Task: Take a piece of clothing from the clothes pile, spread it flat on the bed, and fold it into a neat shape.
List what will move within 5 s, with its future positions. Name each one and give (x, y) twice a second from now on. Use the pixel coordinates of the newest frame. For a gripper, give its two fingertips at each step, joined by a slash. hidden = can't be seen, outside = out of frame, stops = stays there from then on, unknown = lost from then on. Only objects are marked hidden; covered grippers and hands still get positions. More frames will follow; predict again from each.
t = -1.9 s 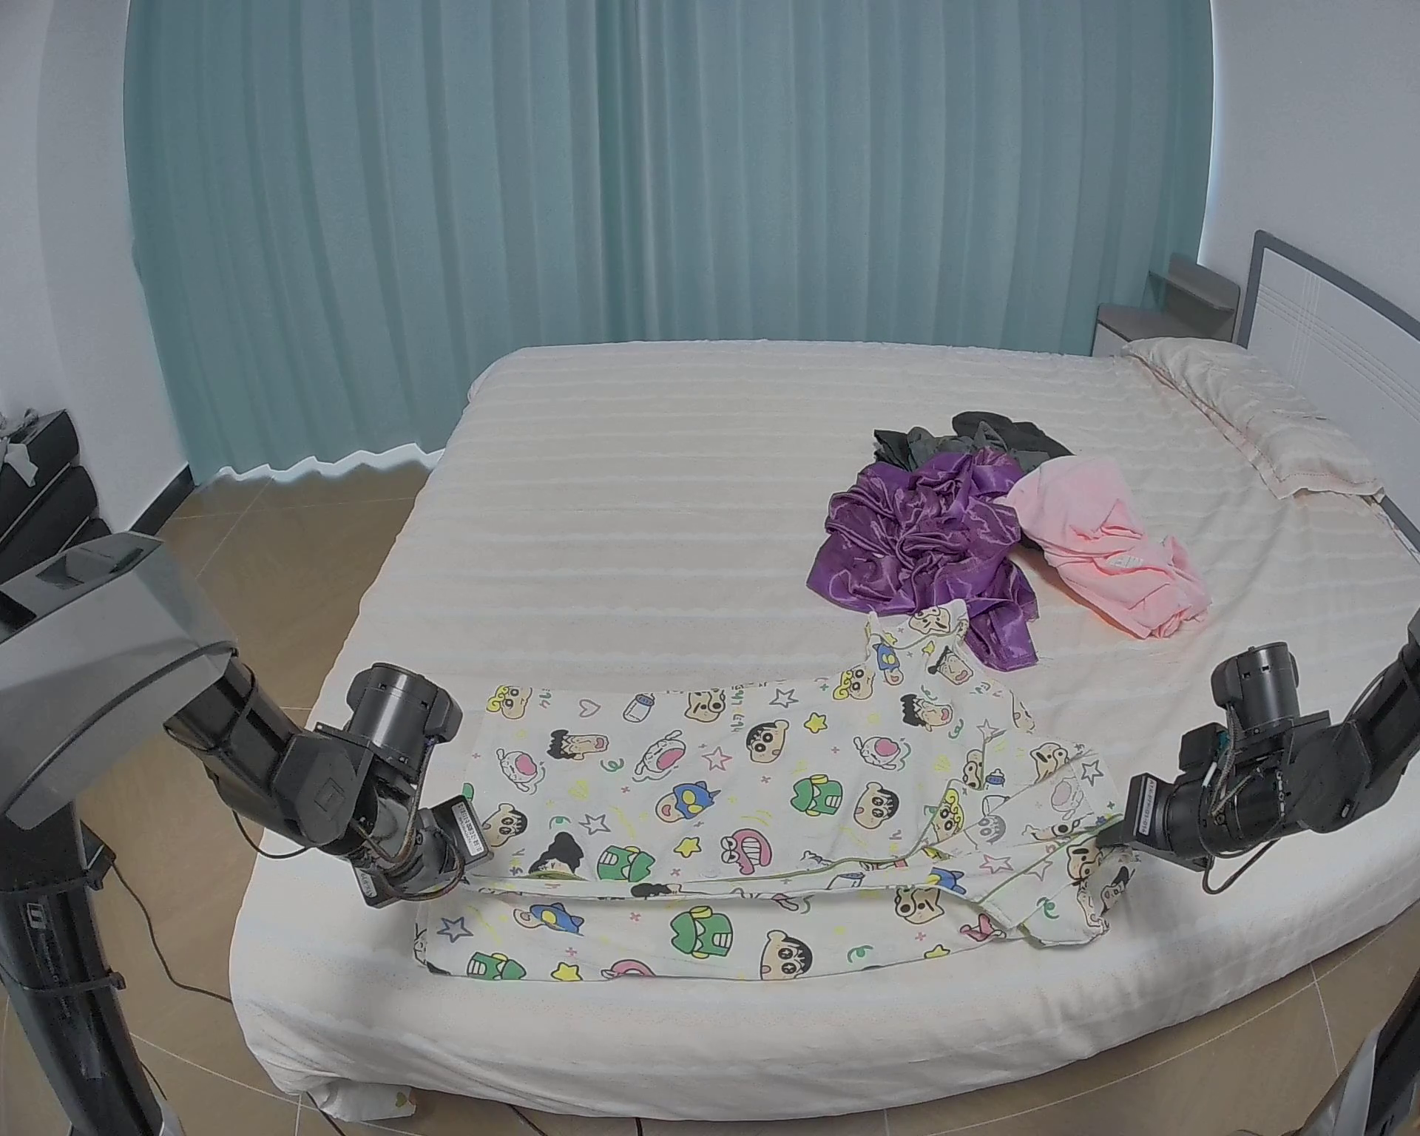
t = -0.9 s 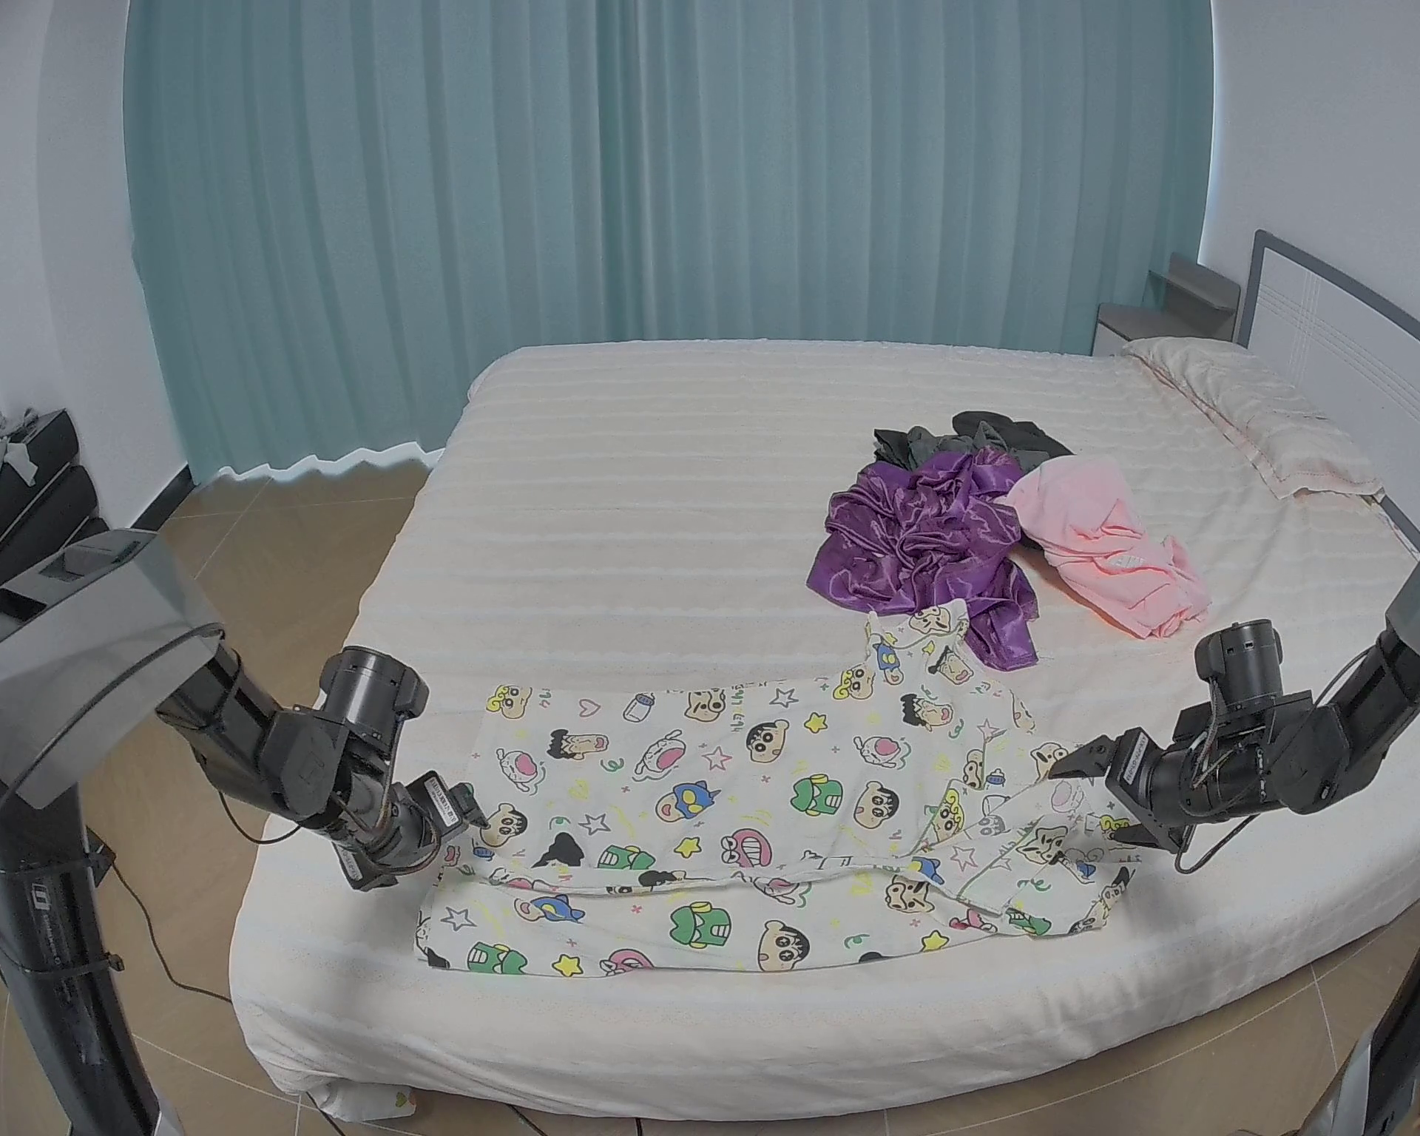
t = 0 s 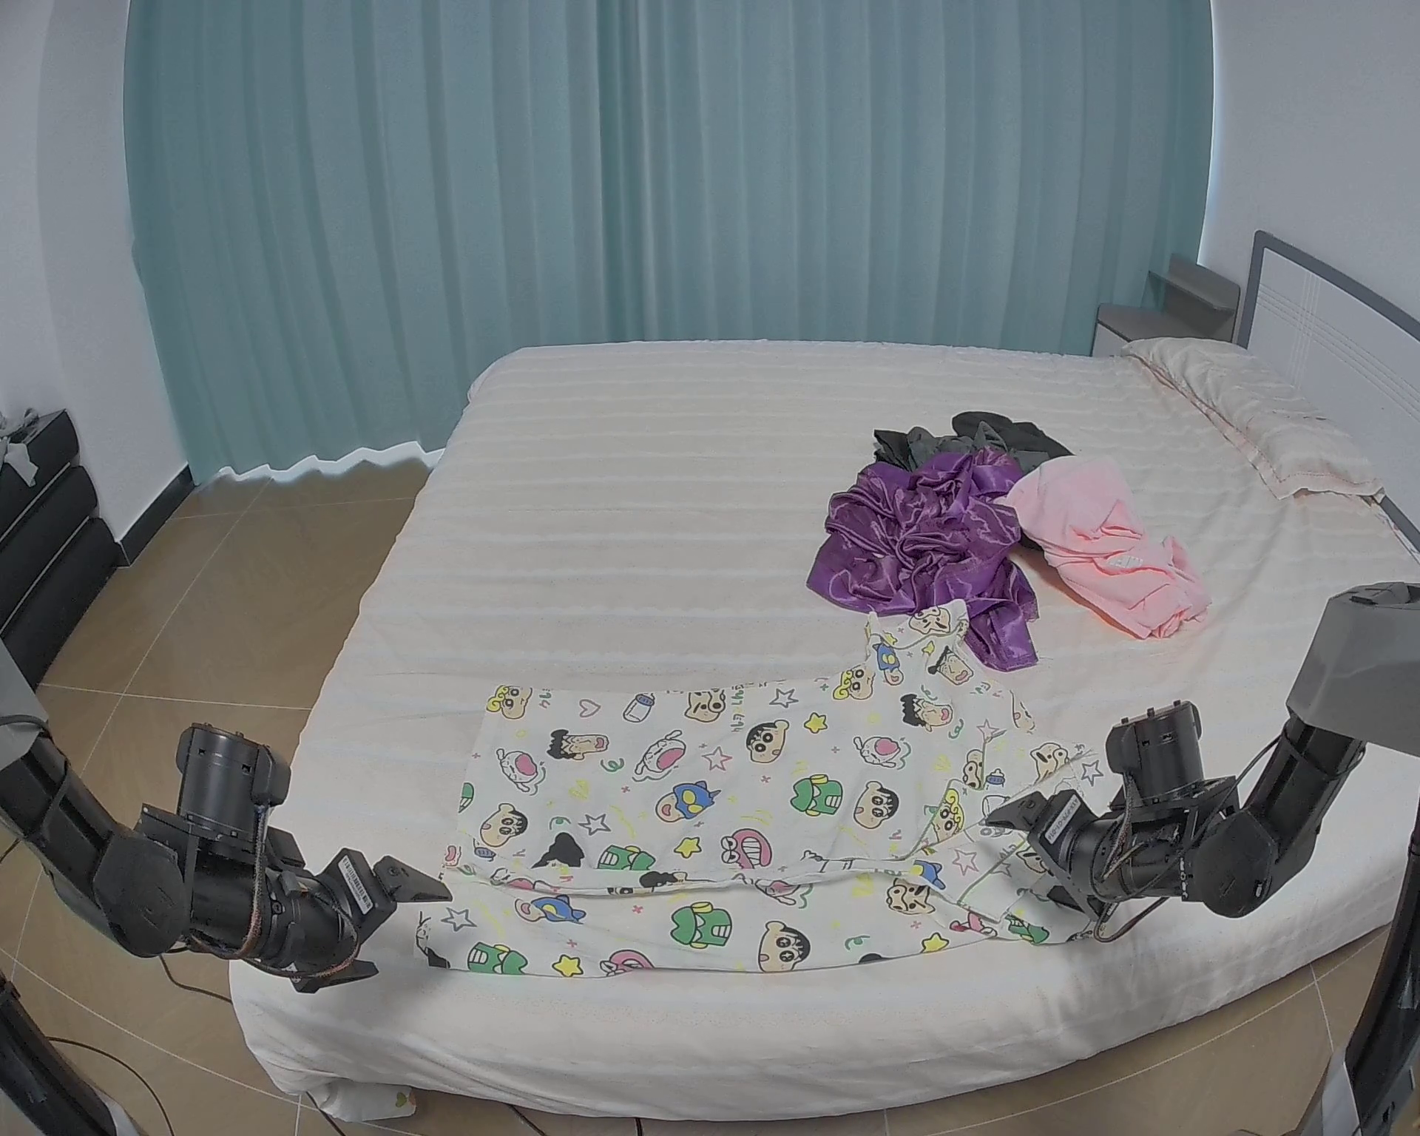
robot's right gripper: (993, 824)/(1051, 894) (985, 812)/(1040, 880) (1014, 851)/(1023, 862) (1030, 852)/(1032, 855) (1048, 872)/(1050, 874) (1036, 892)/(1043, 897) (980, 888)/(1062, 934) (852, 834)/(936, 887) (796, 842)/(883, 889) (803, 797)/(885, 850) (841, 798)/(927, 855)

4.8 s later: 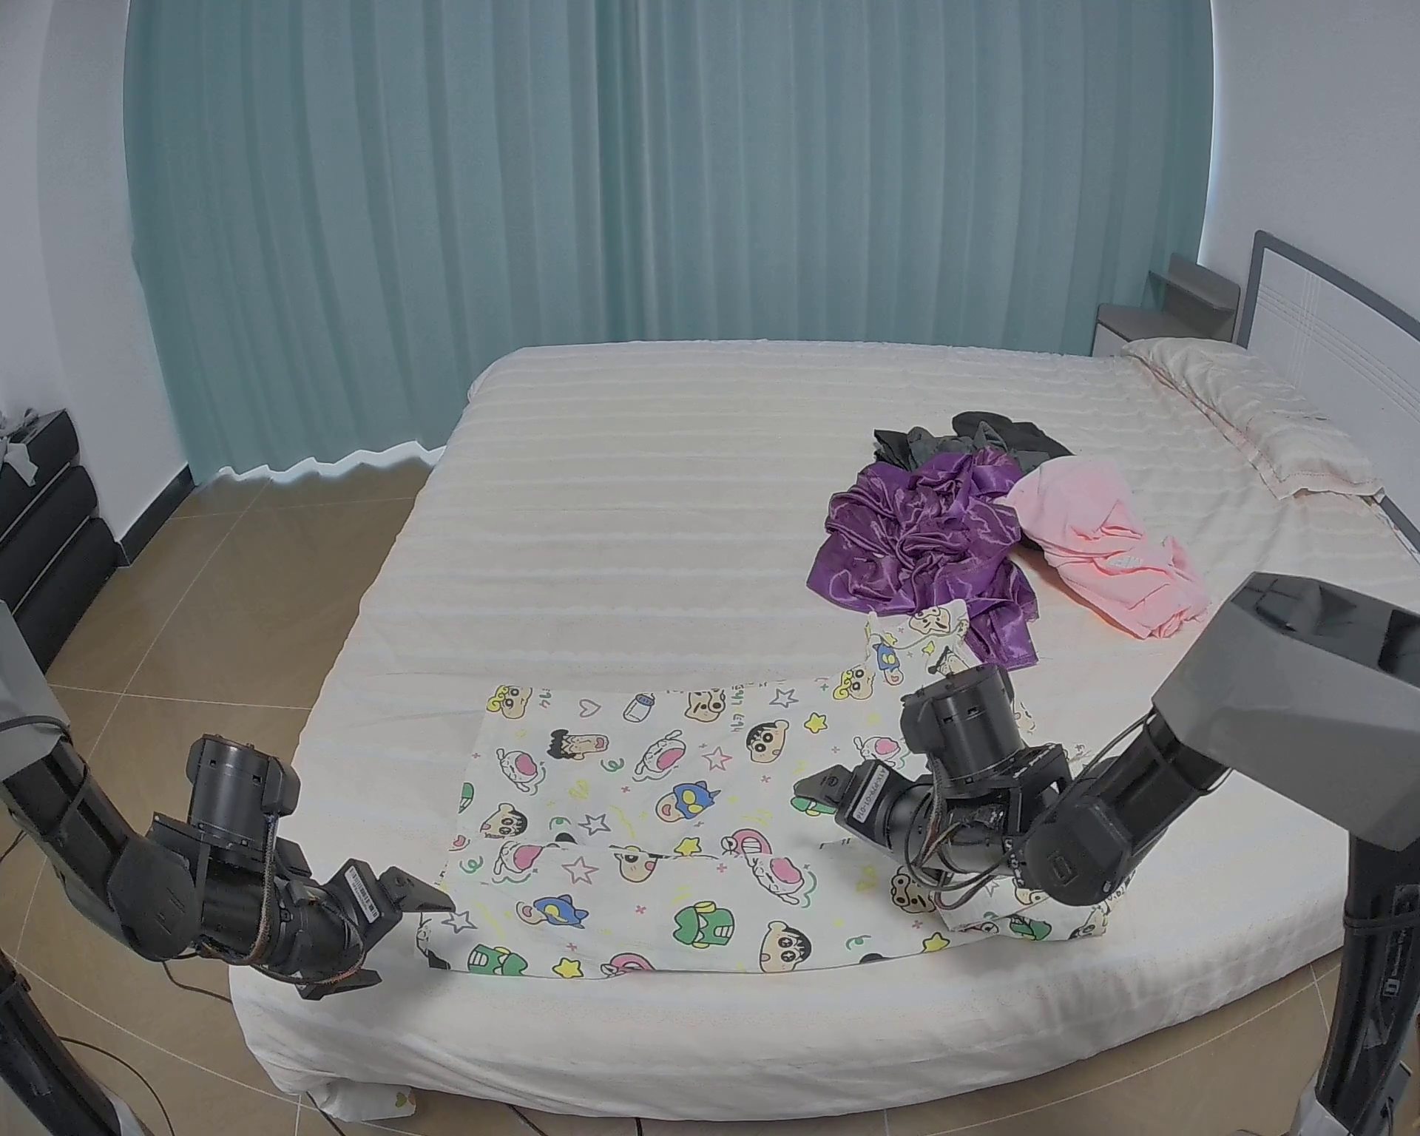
robot's right gripper: (809, 785)/(893, 841) (913, 837)/(995, 892) (1008, 831)/(1065, 901) (1018, 840)/(1068, 909) (1033, 843)/(1060, 884) (1056, 877)/(1058, 880) (1056, 895)/(1059, 898) (1017, 886)/(1072, 932) (943, 863)/(1013, 909) (829, 820)/(910, 866) (806, 799)/(886, 844)

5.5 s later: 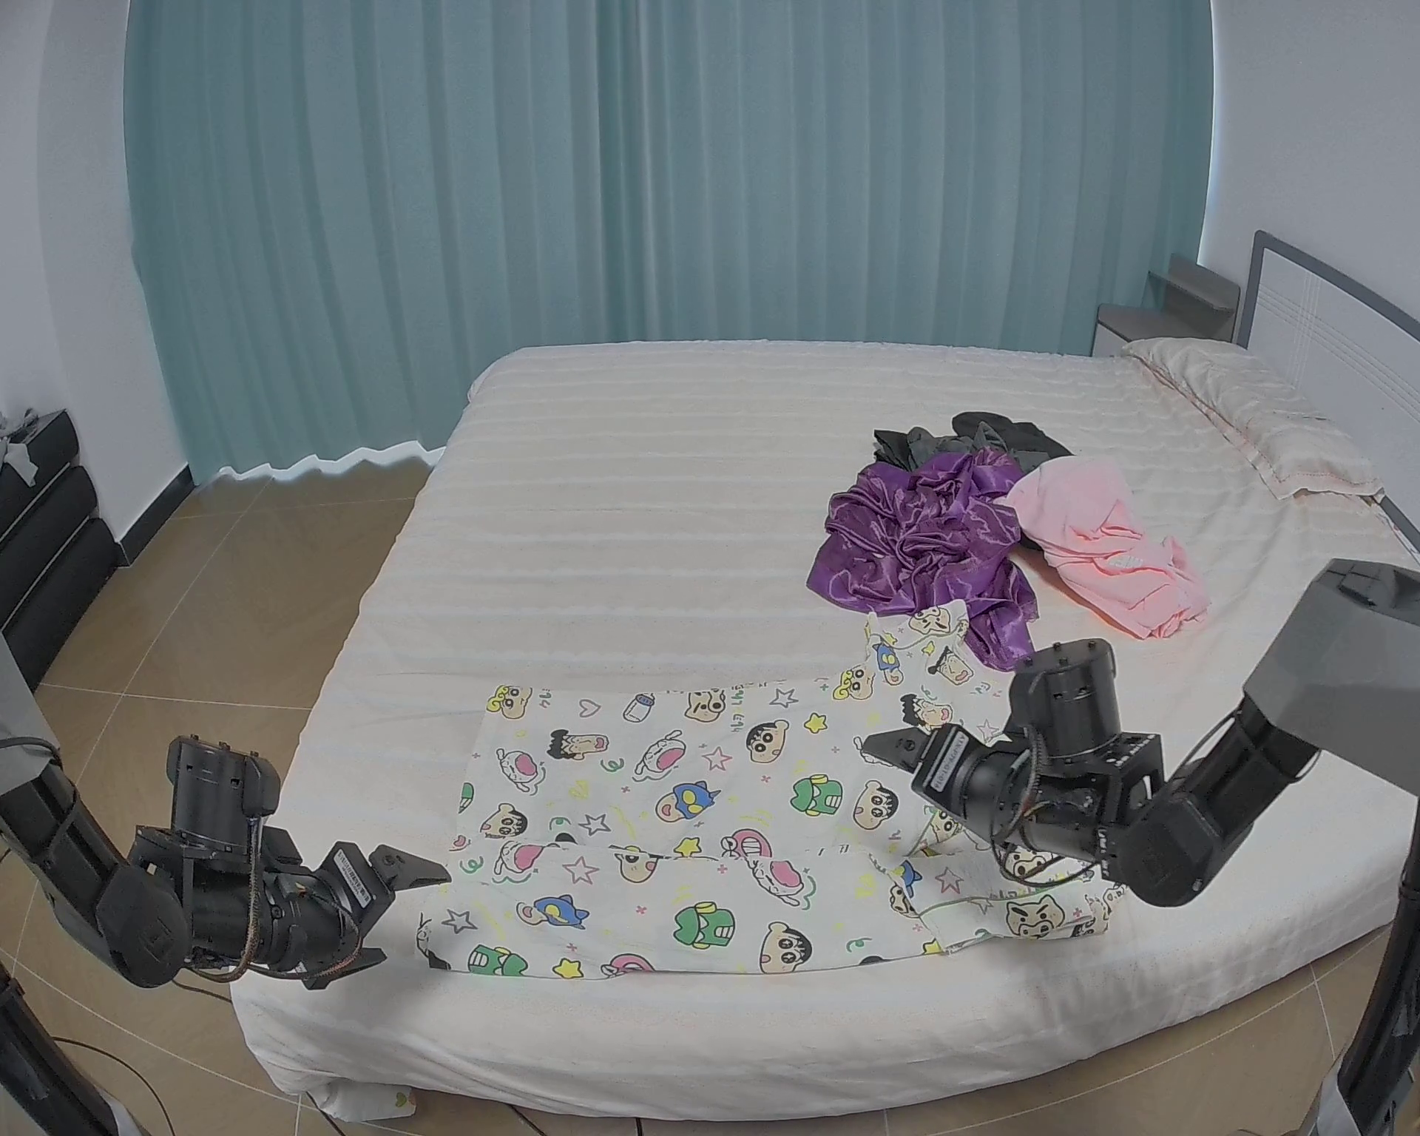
white cartoon-print shirt: (790, 821) (790, 858) (790, 896) (790, 901) (790, 898) (790, 895) (789, 897) (788, 901) (788, 905) (792, 925) (761, 921)
robot's left gripper: (383, 955)/(445, 881) (384, 953)/(446, 879) (380, 956)/(460, 918) (396, 975)/(471, 984) (418, 997)/(481, 1006) (427, 1028)/(432, 1029) (422, 1039)/(427, 1040) (383, 1020)/(466, 1034) (384, 983)/(465, 981) (386, 975)/(465, 962) (389, 970)/(468, 957)
robot's right gripper: (883, 748)/(960, 804) (955, 745)/(1023, 804) (969, 753)/(1034, 812) (968, 771)/(1032, 829) (968, 775)/(1032, 832) (968, 774)/(1032, 831) (968, 775)/(1032, 832) (969, 775)/(1033, 832) (970, 771)/(1034, 829) stops

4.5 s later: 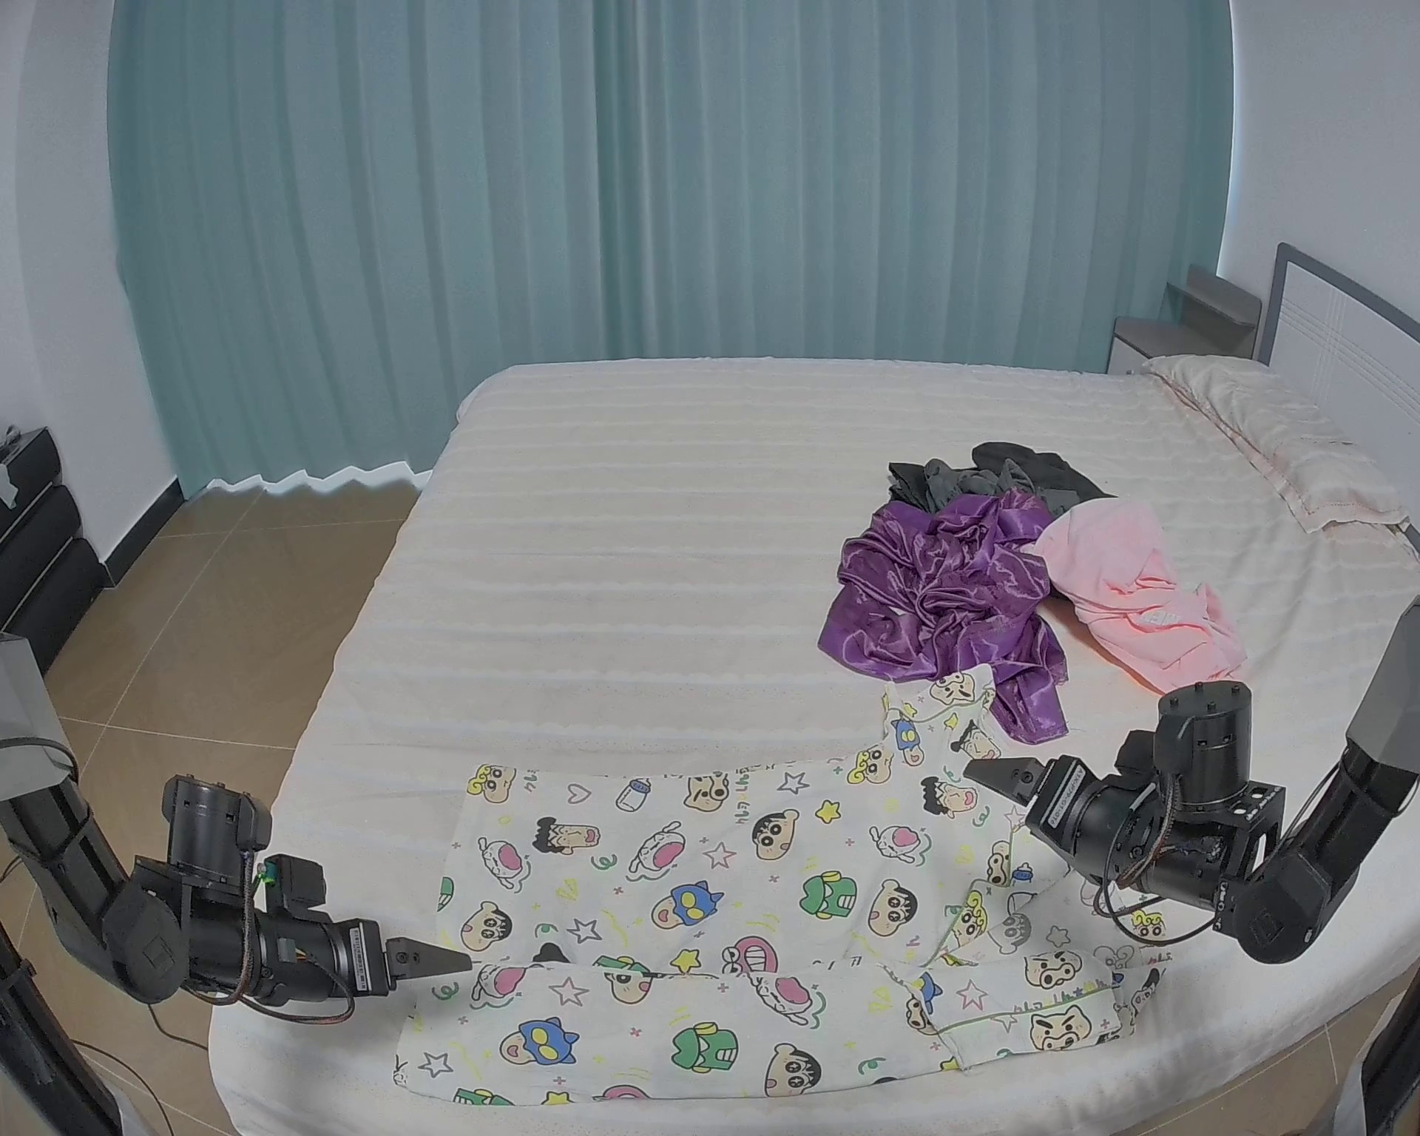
white cartoon-print shirt: (792, 925) (761, 921) (755, 928) (756, 938) stops
robot's left gripper: (386, 975)/(465, 962) (389, 970)/(468, 957) (390, 965)/(469, 952) (392, 951)/(469, 928) (384, 933)/(463, 909) (406, 803)/(484, 776) (431, 818)/(508, 798) (472, 817)/(483, 814) (463, 808)/(466, 807) stops
robot's right gripper: (971, 768)/(1035, 826) (973, 764)/(1037, 822) (973, 764)/(1037, 822) (973, 759)/(1037, 817) (973, 759)/(1036, 817) (971, 761)/(1034, 818) (964, 768)/(1030, 822) (963, 732)/(1030, 782) (927, 719)/(995, 760) (900, 739)/(969, 772) (919, 728)/(987, 759)

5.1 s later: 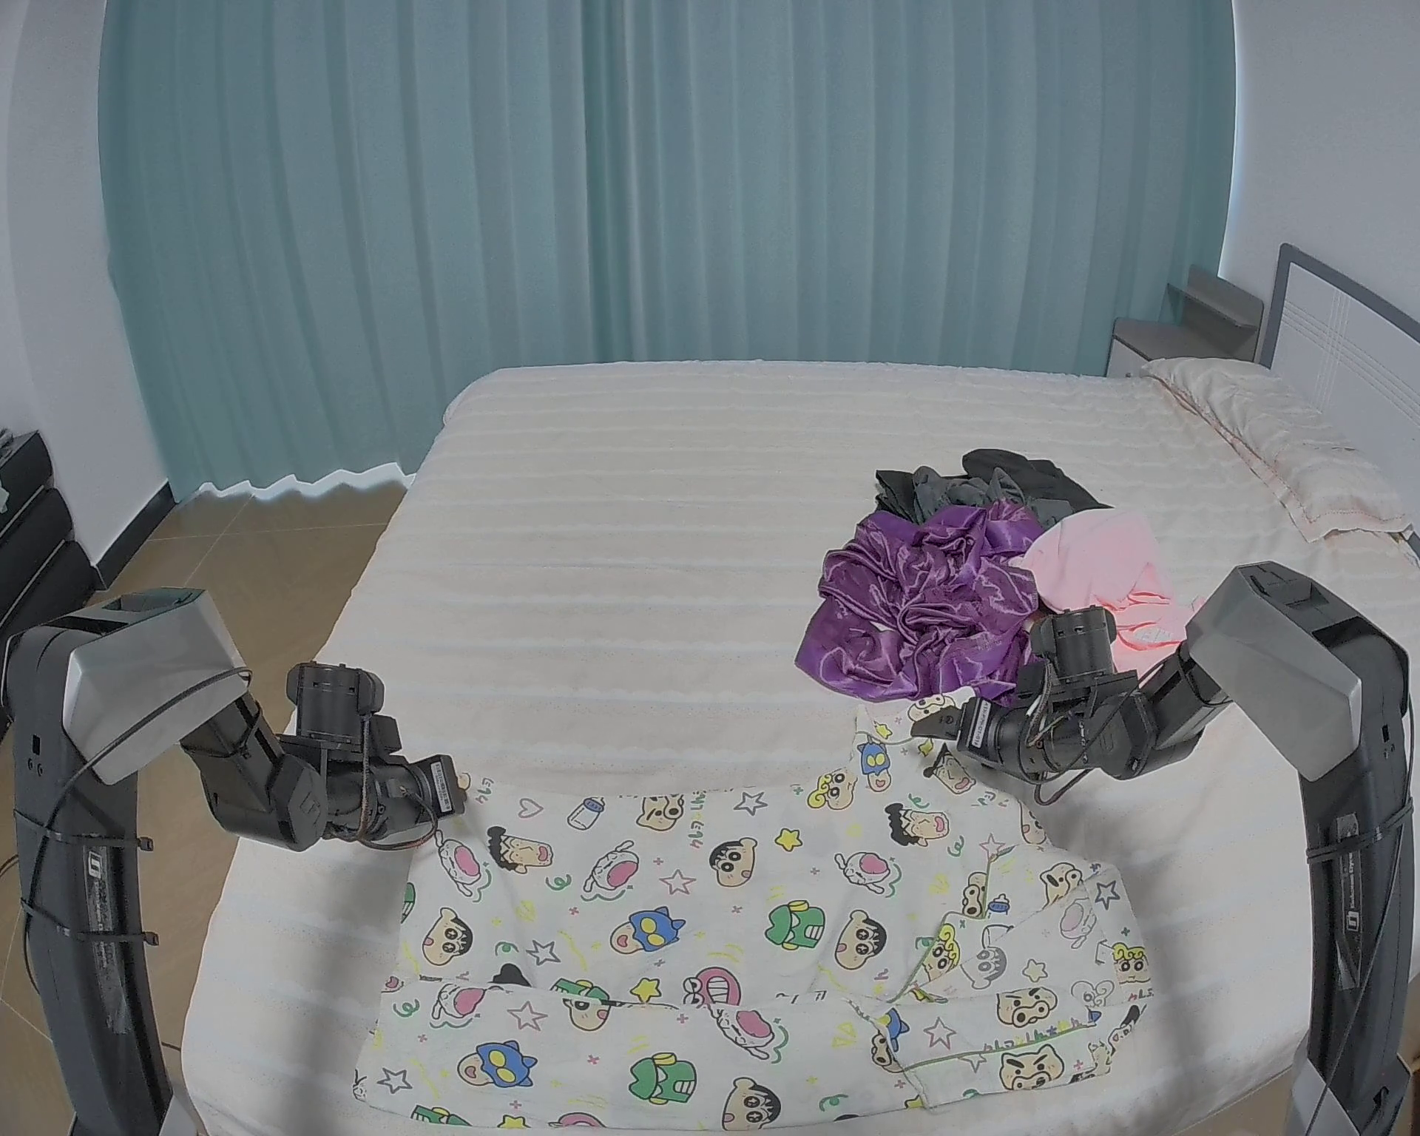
white cartoon-print shirt: (754, 947) (754, 947) (753, 947) (751, 946) (750, 956) (748, 973) (744, 990) (741, 1003) stops
robot's left gripper: (458, 801)/(461, 800) (458, 803)/(460, 802) (454, 803)/(457, 802) (444, 788)/(447, 787) (433, 812)/(436, 811) (415, 868)/(418, 868) (409, 923)/(412, 923) (422, 950)/(425, 951) (385, 956)/(473, 975) (344, 941)/(425, 936) (345, 939)/(410, 909)
robot's right gripper: (914, 732)/(982, 762) (917, 763)/(936, 771) (946, 754)/(949, 756) (959, 749)/(961, 751) (980, 774)/(982, 775) (997, 840)/(998, 840) (1014, 919)/(1016, 919) (1023, 980)/(1025, 979) (1003, 1004)/(1053, 984) (1034, 929)/(1080, 930) (1017, 943)/(1068, 945)

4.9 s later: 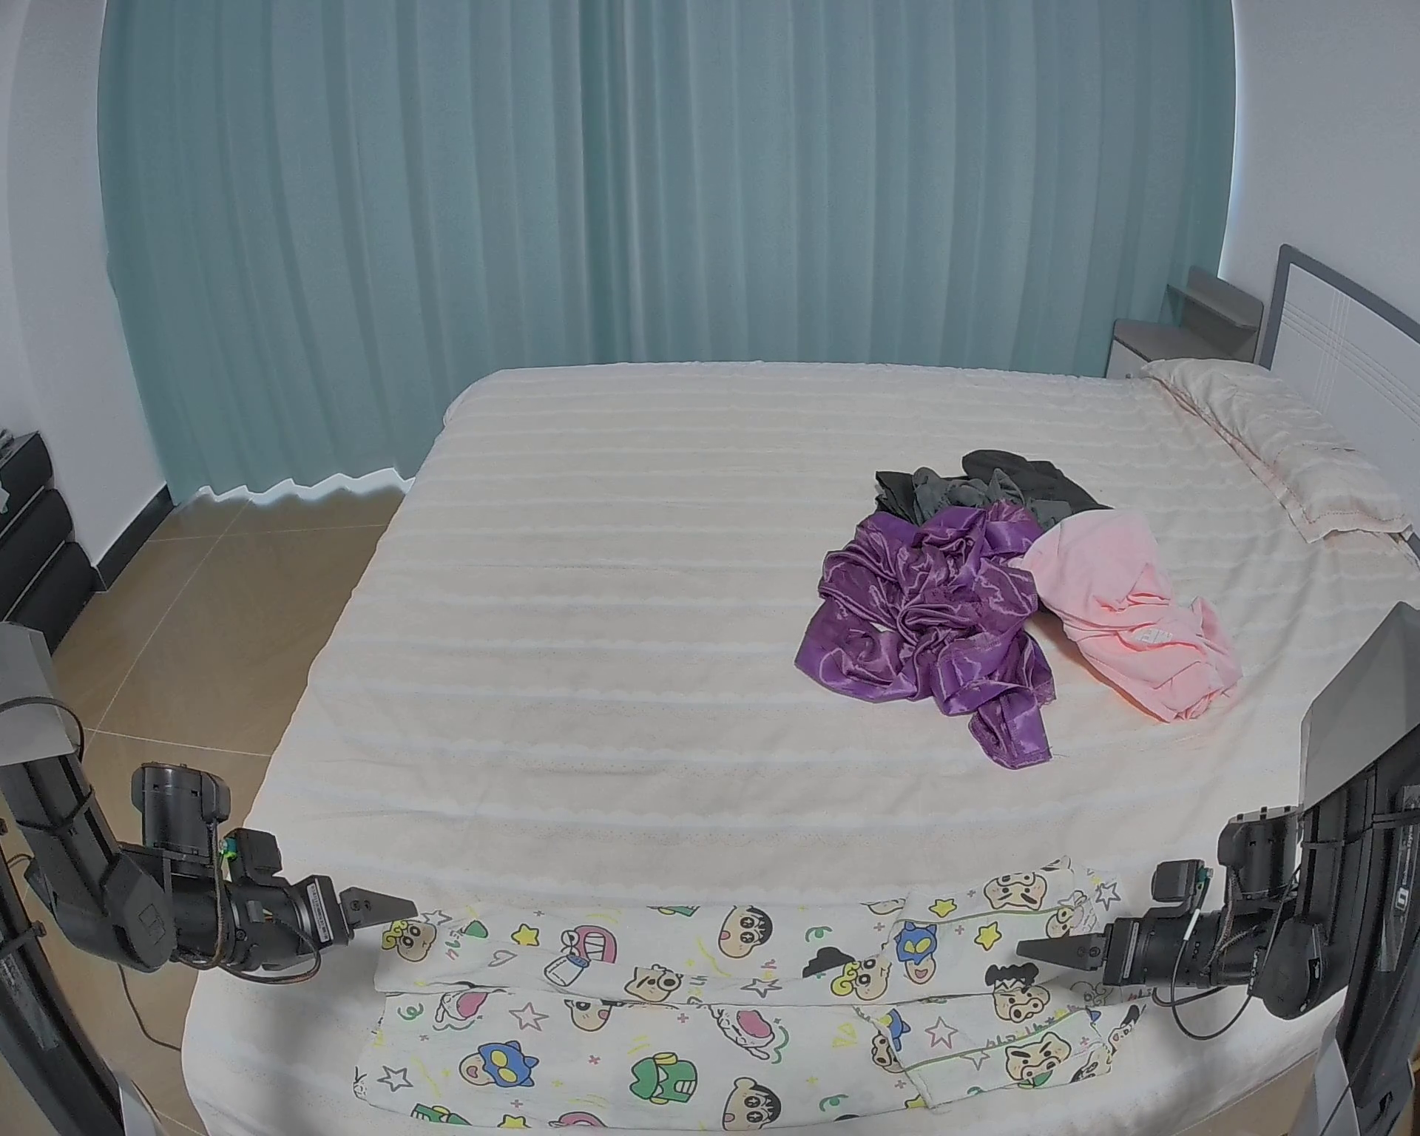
robot's left gripper: (345, 941)/(412, 912) (344, 938)/(410, 907) (346, 941)/(412, 911) (351, 905)/(420, 873) (394, 920)/(475, 899) (423, 914)/(426, 914) (406, 866)/(409, 866) (411, 832)/(414, 831) (402, 826)/(404, 825) (402, 815)/(405, 814) (401, 796)/(403, 795)
robot's right gripper: (1021, 946)/(1072, 947) (1042, 935)/(1045, 935) (1065, 917)/(1072, 918) (1040, 936)/(1089, 943) (1044, 932)/(1092, 940) (1044, 931)/(1092, 938) (1044, 931)/(1092, 939) (1042, 935)/(1089, 944) (1042, 938)/(1088, 947) (1032, 910)/(1073, 937) (1021, 922)/(1024, 924)

